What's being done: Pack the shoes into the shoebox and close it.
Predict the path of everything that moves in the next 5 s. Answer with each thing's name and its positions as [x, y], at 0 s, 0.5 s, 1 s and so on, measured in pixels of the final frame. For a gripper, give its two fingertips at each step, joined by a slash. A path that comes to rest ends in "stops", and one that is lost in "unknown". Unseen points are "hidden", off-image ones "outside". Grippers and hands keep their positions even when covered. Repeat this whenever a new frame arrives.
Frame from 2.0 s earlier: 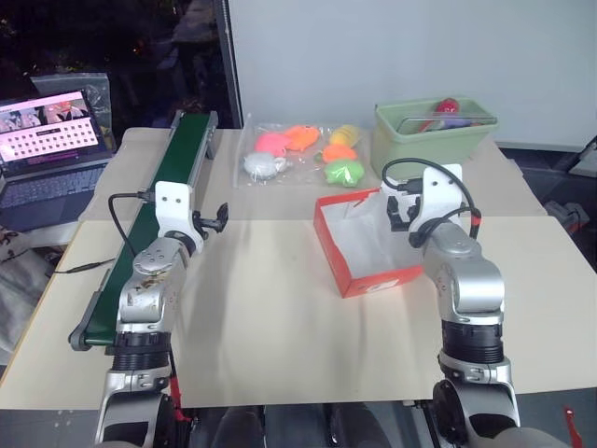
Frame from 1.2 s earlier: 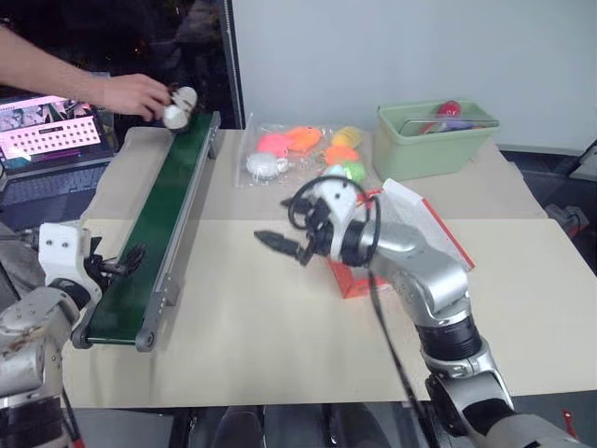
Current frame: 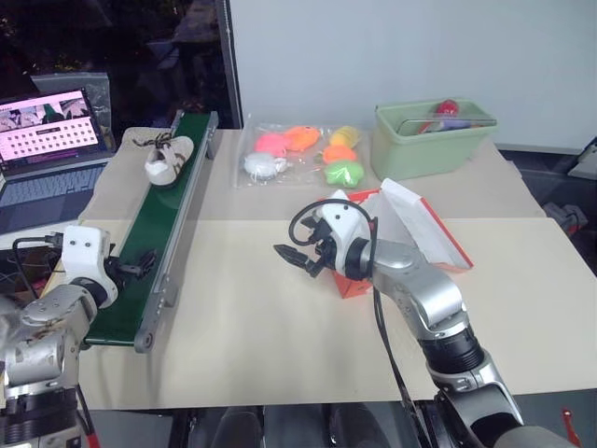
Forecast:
white sneaker with brown stripes: [169, 161] [155, 189] [145, 225] [154, 226] [239, 186] [284, 187] [300, 186] [302, 180] [338, 180] [399, 182] [404, 226]
left gripper: [112, 245]/[155, 251] [111, 250]/[154, 257] [114, 246]/[160, 254] [126, 239]/[167, 245] [212, 210]/[244, 217] [255, 211]/[285, 220] [270, 210]/[300, 220] [275, 208]/[304, 219] [281, 208]/[315, 232] [293, 219]/[326, 245] [308, 234]/[335, 272]
right gripper: [273, 245]/[300, 220] [276, 244]/[304, 219] [281, 237]/[312, 214] [285, 229]/[315, 208] [291, 203]/[304, 206] [285, 185]/[292, 196] [278, 175]/[285, 188] [280, 179]/[284, 189] [316, 184]/[319, 193] [377, 191]/[379, 202] [388, 232]/[391, 241]

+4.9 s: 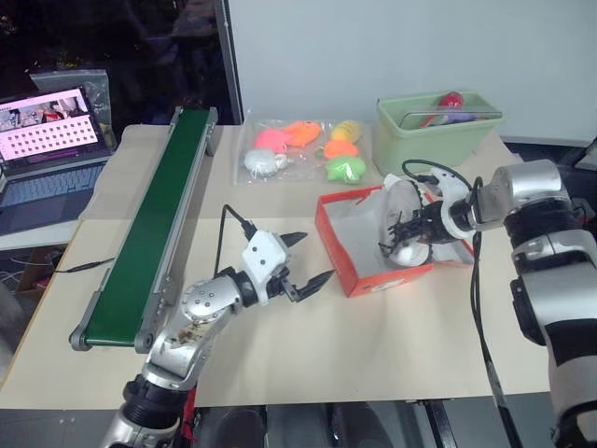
white sneaker with brown stripes: [406, 224] [399, 233] [399, 241] stops
white sneaker with brown stripes: hidden hidden hidden hidden [190, 110] [181, 128] [171, 153] [157, 182] [142, 215] [139, 221] [152, 201]
left gripper: [308, 233]/[335, 271] [311, 236]/[336, 276] [314, 233]/[340, 275] [213, 226]/[249, 249] [112, 218]/[158, 223] [106, 230]/[152, 235] [108, 237]/[152, 242] [111, 228]/[154, 232] [116, 239]/[156, 245] [119, 239]/[150, 245] [137, 222]/[161, 226]
right gripper: [389, 229]/[392, 239] [385, 244]/[390, 251] [365, 222]/[361, 218] [318, 242]/[326, 223] [271, 262]/[292, 227] [262, 273]/[281, 237] [266, 277]/[286, 243] [268, 277]/[288, 245] [271, 276]/[291, 245] [272, 273]/[293, 243] [275, 256]/[296, 234]

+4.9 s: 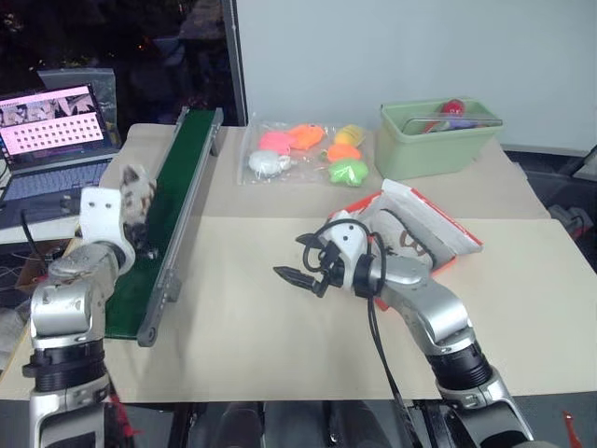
white sneaker with brown stripes: [133, 206] [225, 182] [276, 175] [288, 174] [290, 173] [319, 139] [359, 170] [379, 233] [377, 248] [380, 248] [383, 249]
left gripper: [119, 226]/[144, 231] [209, 205]/[231, 209] [258, 203]/[279, 207] [268, 204]/[291, 208] [269, 202]/[293, 206] [277, 206]/[301, 215] [292, 229]/[312, 248] [302, 248]/[318, 274] [301, 248]/[316, 274] [303, 246]/[318, 272] [307, 243]/[321, 269]
right gripper: [272, 269]/[295, 239] [286, 205]/[301, 212] [285, 178]/[296, 199] [283, 177]/[292, 194] [286, 180]/[293, 193] [317, 146]/[321, 160] [359, 171]/[362, 175] [380, 229]/[383, 221] [372, 250]/[374, 240] [370, 248]/[372, 240] [388, 210]/[393, 205]

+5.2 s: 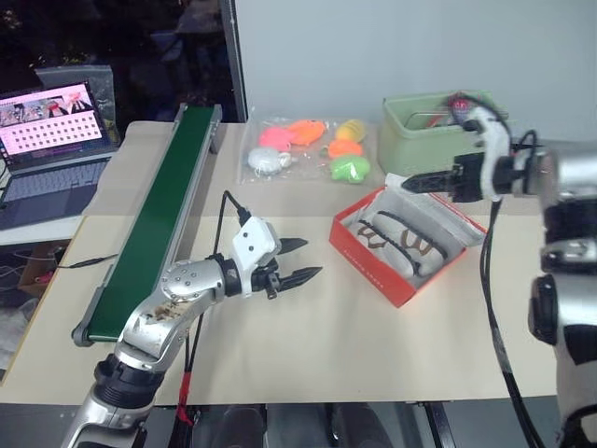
white sneaker with brown stripes: [410, 243] [396, 240] [400, 241] [383, 231] [375, 222] [368, 221] [372, 221] [368, 209] [355, 207] hidden hidden
white sneaker with brown stripes: [384, 249] [371, 246] [375, 247] [357, 237] [343, 227] [337, 226] [340, 226] [338, 214] [323, 211] hidden hidden
red shoebox with hinged lid: [403, 243] [391, 240] [394, 241] [377, 231] [372, 224] [367, 222] [370, 222] [367, 210] [366, 202] [353, 206] [341, 214]
left gripper: [309, 242]/[323, 268] [310, 245]/[324, 272] [310, 246]/[325, 273] [306, 244]/[321, 270] [305, 240]/[320, 266] [303, 236]/[318, 261] [300, 234]/[315, 259] [297, 232]/[312, 257] [297, 231]/[312, 257] stops
right gripper: [401, 185]/[408, 181] [519, 245]/[524, 245] [460, 257]/[474, 267] [409, 261]/[425, 273] [368, 259]/[387, 273] [431, 267]/[435, 277] [415, 250]/[419, 247] [409, 203]/[414, 202] [391, 216]/[399, 210] [356, 209]/[363, 209] [320, 195]/[326, 204]

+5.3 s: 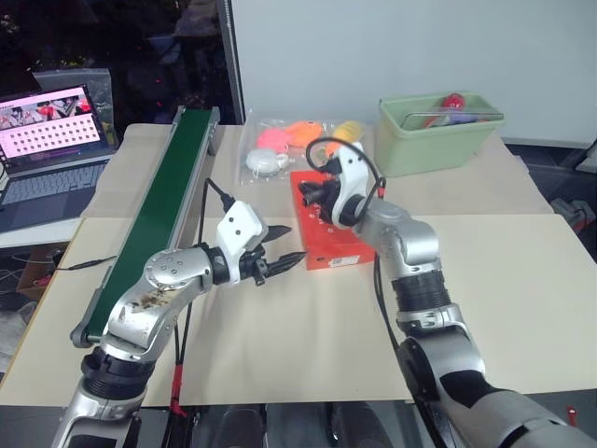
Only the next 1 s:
left gripper: [292, 229]/[307, 253] [287, 226]/[302, 250] [281, 224]/[298, 246]
right gripper: [298, 187]/[304, 201] [303, 209]/[306, 224] [305, 217]/[310, 231]

